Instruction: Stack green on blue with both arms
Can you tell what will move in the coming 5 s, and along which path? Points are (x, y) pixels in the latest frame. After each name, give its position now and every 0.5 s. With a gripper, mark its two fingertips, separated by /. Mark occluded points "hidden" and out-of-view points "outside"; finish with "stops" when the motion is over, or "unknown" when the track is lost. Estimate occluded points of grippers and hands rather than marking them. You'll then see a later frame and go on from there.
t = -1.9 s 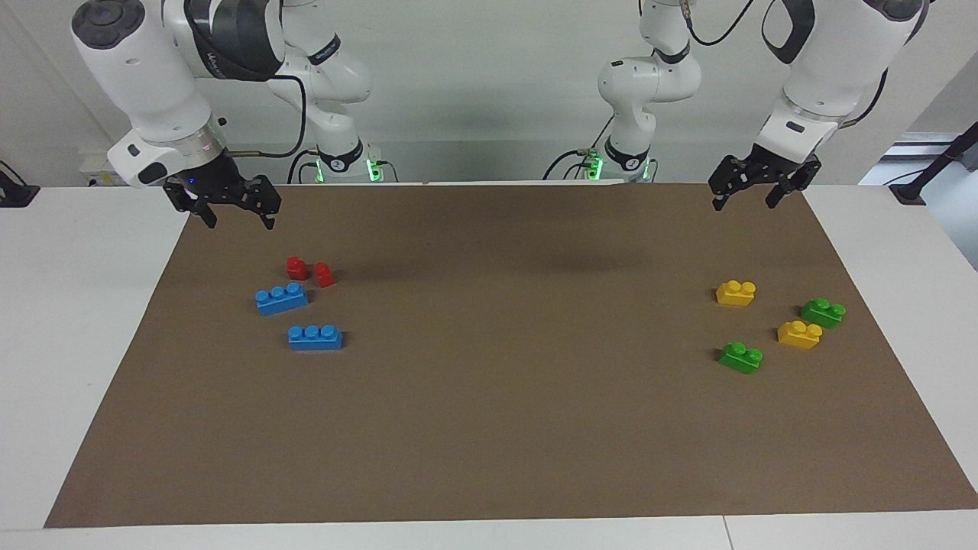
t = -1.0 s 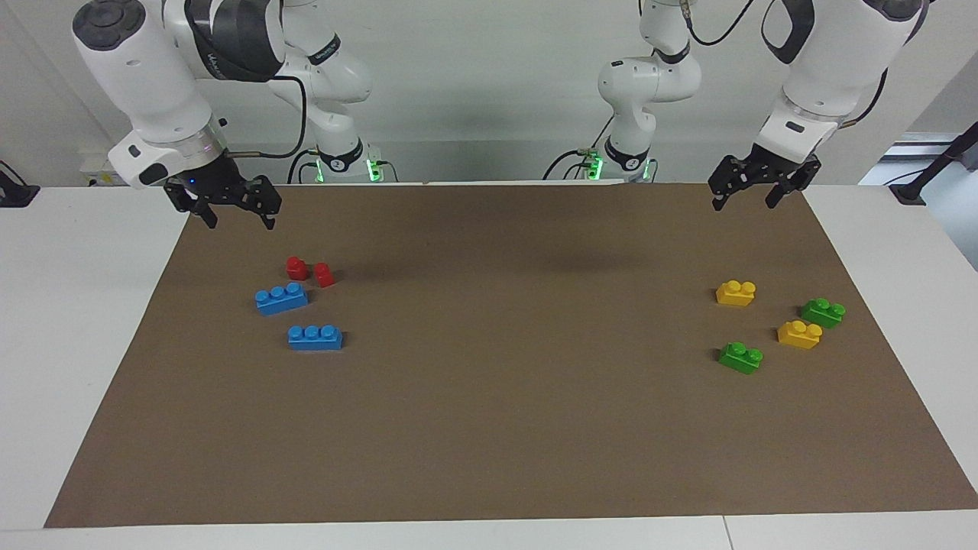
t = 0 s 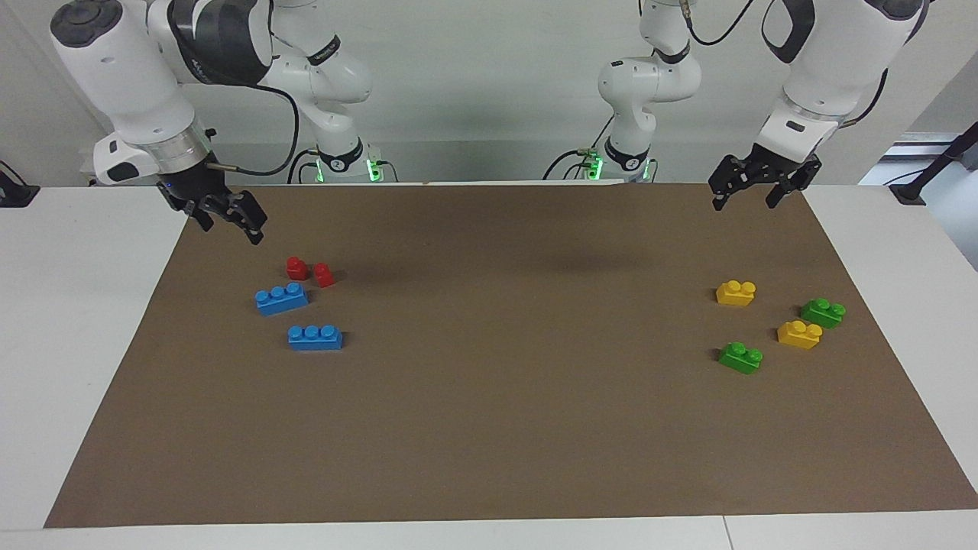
long blue brick: (315, 338) (315, 338) (315, 338) (315, 338) (315, 338) (315, 338) (315, 337) (343, 332) (488, 318) (522, 311) (531, 313)
robot's left gripper: (721, 206)/(770, 203) (722, 206)/(771, 203) (727, 209)/(775, 204) (739, 247)/(772, 229) (756, 293)/(777, 267) (765, 326)/(772, 293) (760, 345)/(762, 310) (763, 360)/(761, 323) (758, 368)/(755, 332) (758, 373)/(753, 338) (756, 373)/(751, 346)
robot's right gripper: (226, 250)/(260, 270) (270, 281)/(270, 317) (287, 287)/(281, 326) (297, 302)/(292, 341) (297, 312)/(291, 351) (300, 315)/(295, 353) (301, 331)/(299, 348) (326, 339)/(324, 354) (472, 314)/(472, 329) (512, 308)/(512, 321) (514, 309)/(514, 322)

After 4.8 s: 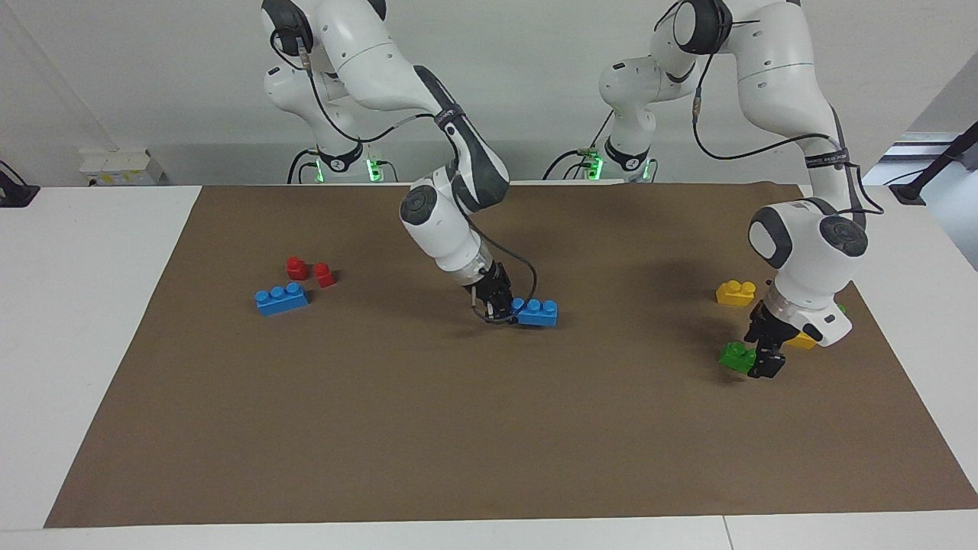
green brick: (740, 357) (738, 356) (731, 338) (646, 312) (573, 293) (541, 296) (533, 301) stops
robot's left gripper: (757, 375)/(752, 342) (753, 368)/(751, 355) (746, 351)/(744, 337) (673, 315)/(669, 301) (577, 303)/(574, 290) (555, 309)/(552, 297) (546, 311)/(543, 300) (545, 311)/(542, 300) (545, 315)/(542, 304) (571, 329)/(561, 298) (633, 327)/(622, 293)
robot's right gripper: (515, 309)/(515, 322) (509, 310)/(510, 322) (508, 311)/(508, 324) (507, 312)/(508, 324) (507, 312)/(508, 324) (506, 313)/(507, 325) (506, 313)/(506, 325) (506, 313)/(506, 325) (506, 313)/(506, 325) (505, 311)/(505, 329) (488, 310)/(487, 346)

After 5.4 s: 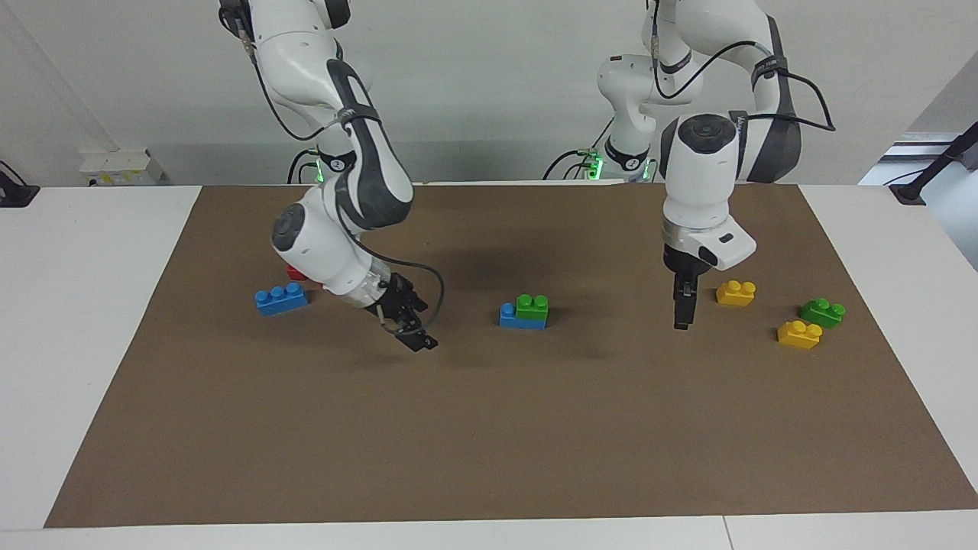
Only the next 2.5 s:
robot's left gripper: (685, 327)/(685, 291) (716, 307)/(741, 278) (727, 262)/(770, 247) (726, 232)/(774, 224) (722, 227)/(772, 225) (723, 224)/(773, 222)
robot's right gripper: (420, 310)/(430, 344) (300, 273)/(331, 292) (238, 232)/(286, 237) (217, 214)/(269, 218) stops

